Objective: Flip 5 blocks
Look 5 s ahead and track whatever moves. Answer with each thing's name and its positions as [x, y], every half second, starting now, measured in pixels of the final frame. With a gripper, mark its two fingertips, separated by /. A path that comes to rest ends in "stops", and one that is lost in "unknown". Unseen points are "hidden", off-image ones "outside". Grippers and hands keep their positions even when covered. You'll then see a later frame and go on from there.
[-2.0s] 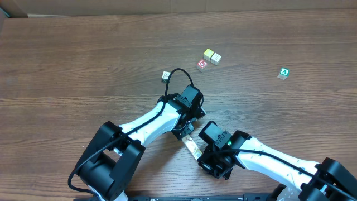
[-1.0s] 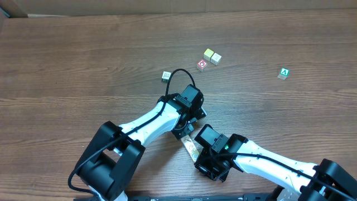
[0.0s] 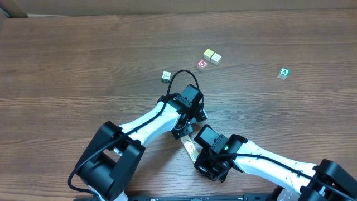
robot's right gripper: [201, 174]/[201, 174] [201, 175]/[201, 175] [201, 175]/[201, 175] [201, 175]/[201, 175] [199, 176]/[199, 176] [198, 177]/[198, 177] [196, 177]/[196, 177] stops

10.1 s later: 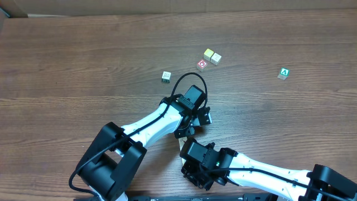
robot's left gripper: [185, 126]/[185, 126] [185, 126]/[185, 126] [186, 125]/[186, 125] [186, 125]/[186, 125] [187, 124]/[187, 124] [187, 124]/[187, 124] [187, 125]/[187, 125] [187, 125]/[187, 125] [187, 125]/[187, 125] [189, 121]/[189, 121] [166, 95]/[166, 95]
robot's right gripper: [188, 177]/[188, 177] [188, 177]/[188, 177] [187, 176]/[187, 176] [186, 176]/[186, 176] [186, 176]/[186, 176] [186, 176]/[186, 176] [184, 177]/[184, 177] [184, 179]/[184, 179] [187, 186]/[187, 186] [195, 190]/[195, 190] [215, 174]/[215, 174]

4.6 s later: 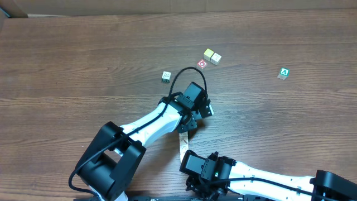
robot's left gripper: [187, 117]/[187, 117] [160, 91]/[161, 91] [106, 56]/[143, 56] [30, 122]/[72, 122] [14, 152]/[53, 155] [19, 152]/[57, 158] [44, 139]/[82, 141] [82, 102]/[115, 107] [103, 106]/[132, 112] [99, 112]/[128, 114] [103, 116]/[133, 120]
robot's right gripper: [197, 190]/[197, 190] [223, 167]/[223, 167] [262, 91]/[282, 116] [303, 51]/[328, 78] stops

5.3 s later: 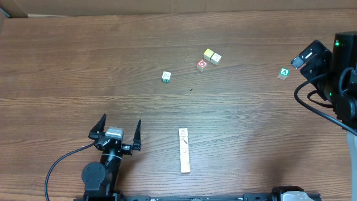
robot's right gripper: [304, 52]/[330, 78] [304, 52]/[330, 78] [304, 52]/[330, 78] [324, 63]/[348, 90] [275, 100]/[295, 108] [258, 113]/[281, 114] [254, 114]/[281, 112] stops

